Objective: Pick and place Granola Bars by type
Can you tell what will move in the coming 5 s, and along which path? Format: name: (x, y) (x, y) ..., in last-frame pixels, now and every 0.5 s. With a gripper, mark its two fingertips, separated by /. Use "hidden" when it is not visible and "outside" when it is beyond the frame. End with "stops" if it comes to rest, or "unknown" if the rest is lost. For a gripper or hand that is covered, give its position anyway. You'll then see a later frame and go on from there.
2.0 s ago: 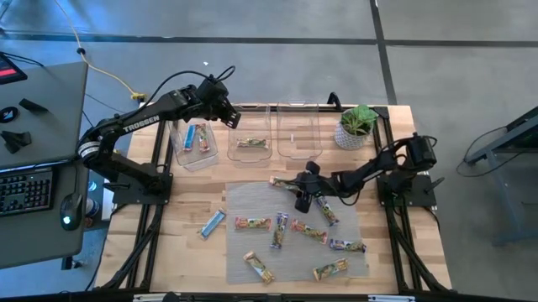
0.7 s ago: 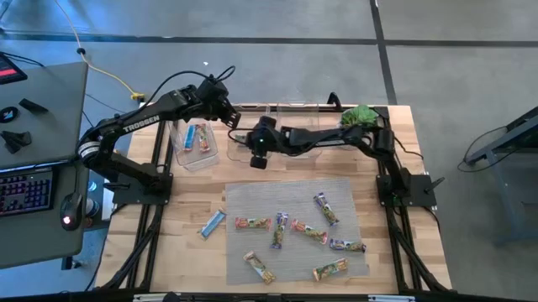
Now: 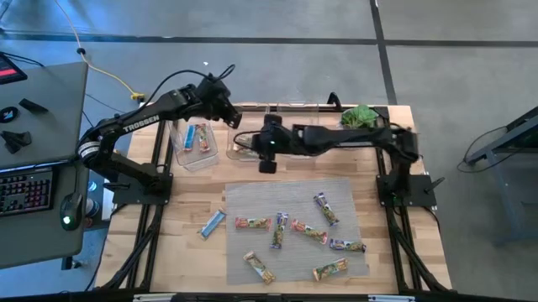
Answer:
light blue granola bar: (212, 223) (212, 223) (212, 223) (212, 223) (212, 223) (212, 223) (214, 221) (219, 214) hidden (245, 125) (248, 127)
robot's left gripper: (231, 112)/(237, 115) (234, 157)/(239, 161) (212, 196)/(217, 202) (215, 202)/(219, 208) (209, 205)/(213, 213) (209, 214)/(217, 226) (213, 218)/(219, 226) (223, 207)/(224, 209) (251, 139)/(253, 141) (246, 119)/(248, 121) (248, 116)/(254, 121)
robot's right gripper: (255, 148)/(256, 138) (285, 146)/(287, 136) (287, 146)/(288, 136) (286, 145)/(287, 135) (285, 145)/(287, 135) (286, 146)/(288, 136) (287, 146)/(289, 136) (287, 145)/(289, 136) (306, 162)/(307, 152) (312, 168)/(313, 158) (312, 168)/(313, 158)

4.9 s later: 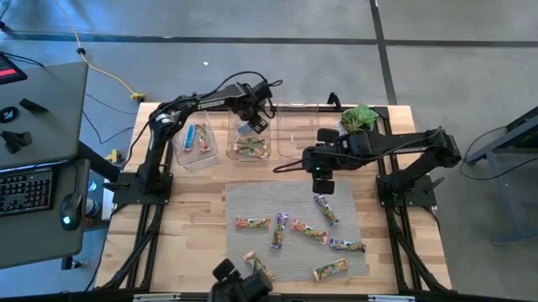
purple granola bar: (326, 210) (326, 210) (326, 210) hidden hidden (320, 211) (317, 211) (316, 211) (313, 216) (315, 210) (310, 168)
red granola bar: (309, 232) (309, 232) (309, 232) (309, 232) (308, 232) (304, 233) (301, 234) stops
purple granola bar: (279, 230) (279, 230) (279, 230) (279, 230) (277, 231) (274, 234) stops
red granola bar: (253, 223) (253, 223) (253, 223) (253, 223) (251, 224) (247, 227) (243, 230) (243, 230) (240, 229) (243, 228) (245, 226)
green and orange granola bar: (259, 268) (259, 268) (259, 268) (259, 268) (258, 269) (255, 272) (252, 273) stops
green and orange granola bar: (330, 269) (330, 269) (330, 269) (330, 269) (329, 270) (326, 270) (324, 271) (324, 271) (321, 271) stops
gray placemat: (293, 231) (293, 231) (293, 231) (293, 231) (291, 232) (287, 235) stops
robot's left gripper: (248, 117)/(253, 121) (249, 119)/(255, 125) (250, 113)/(256, 122) (244, 127)/(251, 138) (246, 138)/(252, 150) stops
robot's right gripper: (312, 168)/(313, 158) (312, 169)/(313, 159) (316, 192)/(317, 182) (327, 219)/(330, 212) (320, 211)/(324, 204) (313, 213)/(316, 206) (312, 217)/(314, 209) (311, 218)/(311, 207) (308, 220)/(308, 210) (312, 222)/(312, 217) (302, 158)/(303, 153)

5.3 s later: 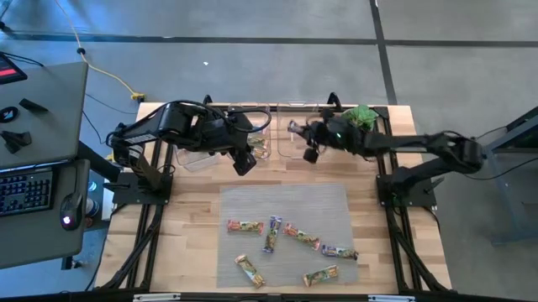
purple granola bar: (303, 133) (293, 134) stops
red granola bar: (302, 237) (302, 237) (302, 237) (302, 237) (302, 237) (301, 237) (301, 237) (299, 238) (293, 224) (285, 189) (280, 166)
robot's left gripper: (245, 135)/(253, 146) (245, 134)/(253, 145) (245, 134)/(252, 145) (245, 134)/(252, 145) (245, 138)/(253, 148) (245, 138)/(253, 148) (245, 137)/(252, 148) (245, 138)/(253, 148) (245, 139)/(253, 149) (246, 145)/(252, 155) (251, 155)/(256, 166)
robot's right gripper: (296, 133)/(298, 129) (292, 135)/(295, 128) (298, 173)/(297, 165) (302, 223)/(301, 214) (303, 242)/(300, 232) (301, 241)/(299, 228) (301, 246)/(298, 233) (297, 243)/(294, 231) (296, 240)/(295, 235) (282, 186)/(283, 180) (276, 166)/(277, 160)

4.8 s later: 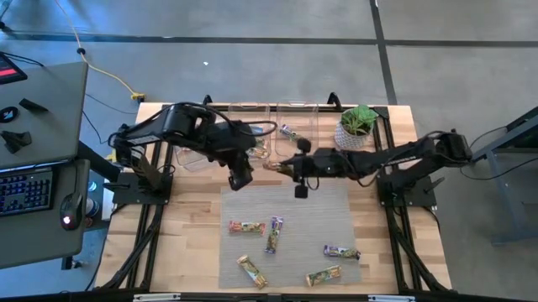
red granola bar: (280, 168) (281, 163) (280, 158) (280, 158) (280, 157) (281, 157) hidden hidden (178, 130) (193, 145) (201, 153)
robot's left gripper: (248, 157)/(253, 169) (258, 146)/(265, 156) (266, 145)/(273, 154) (272, 148)/(279, 157) (274, 154)/(276, 155) (272, 154)/(274, 156) (259, 143)/(261, 145) (206, 104)/(208, 106) (166, 130)/(169, 131) (183, 144)/(188, 144) (189, 133)/(197, 134)
robot's right gripper: (277, 171)/(278, 165) (276, 162)/(276, 157) (276, 157)/(277, 151) (275, 155)/(276, 149) (275, 160)/(276, 155) (275, 159)/(278, 148) (284, 165)/(287, 153) (304, 157)/(309, 146) (304, 161)/(308, 149) (302, 165)/(305, 154) (298, 174)/(300, 161)

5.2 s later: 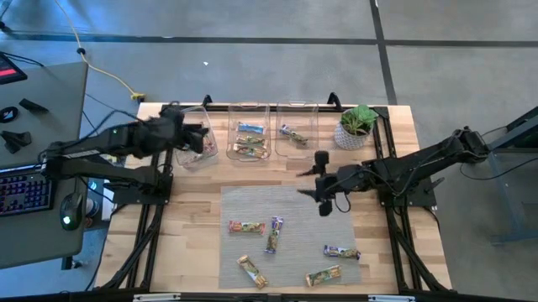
purple granola bar: (274, 235) (274, 235) (274, 235) (275, 236) (276, 235) (274, 235) (274, 220) (290, 171) (299, 135) (295, 139) (293, 146)
robot's left gripper: (203, 125)/(209, 129) (222, 125)/(227, 131) (227, 128)/(232, 134) (228, 130)/(233, 136) (228, 131)/(233, 137) (228, 130)/(233, 136) (228, 130)/(233, 136) (228, 130)/(233, 136) (228, 130)/(233, 136) (228, 130)/(233, 136) (228, 134)/(233, 140)
robot's right gripper: (297, 191)/(296, 178) (282, 220)/(278, 209) (276, 245)/(268, 237) (276, 244)/(267, 238) (279, 243)/(270, 237) (277, 239)/(270, 234) (276, 234)/(272, 230) (288, 174)/(285, 168) (297, 132)/(298, 126) (293, 138)/(294, 130) (287, 146)/(286, 137)

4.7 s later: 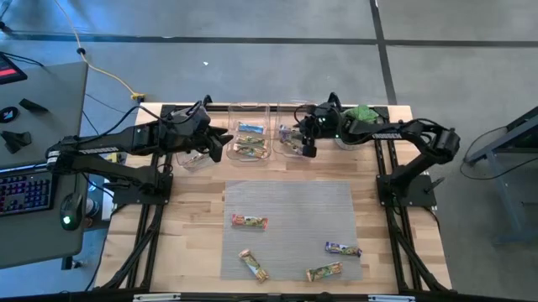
red granola bar: (250, 221) (250, 221) (250, 221) (250, 222) (250, 223) (250, 224) (250, 224) hidden hidden hidden (198, 151)
robot's left gripper: (228, 130)/(233, 136) (235, 145)/(238, 153) (255, 198)/(255, 208) (256, 212)/(257, 221) (252, 217)/(253, 225) (251, 218)/(251, 227) (252, 218)/(252, 226) (254, 218)/(255, 225) (243, 203)/(243, 210) (225, 164)/(226, 171) (197, 135)/(201, 140)
robot's right gripper: (291, 136)/(292, 127) (288, 155)/(288, 145) (294, 181)/(291, 171) (295, 185)/(292, 175) stops

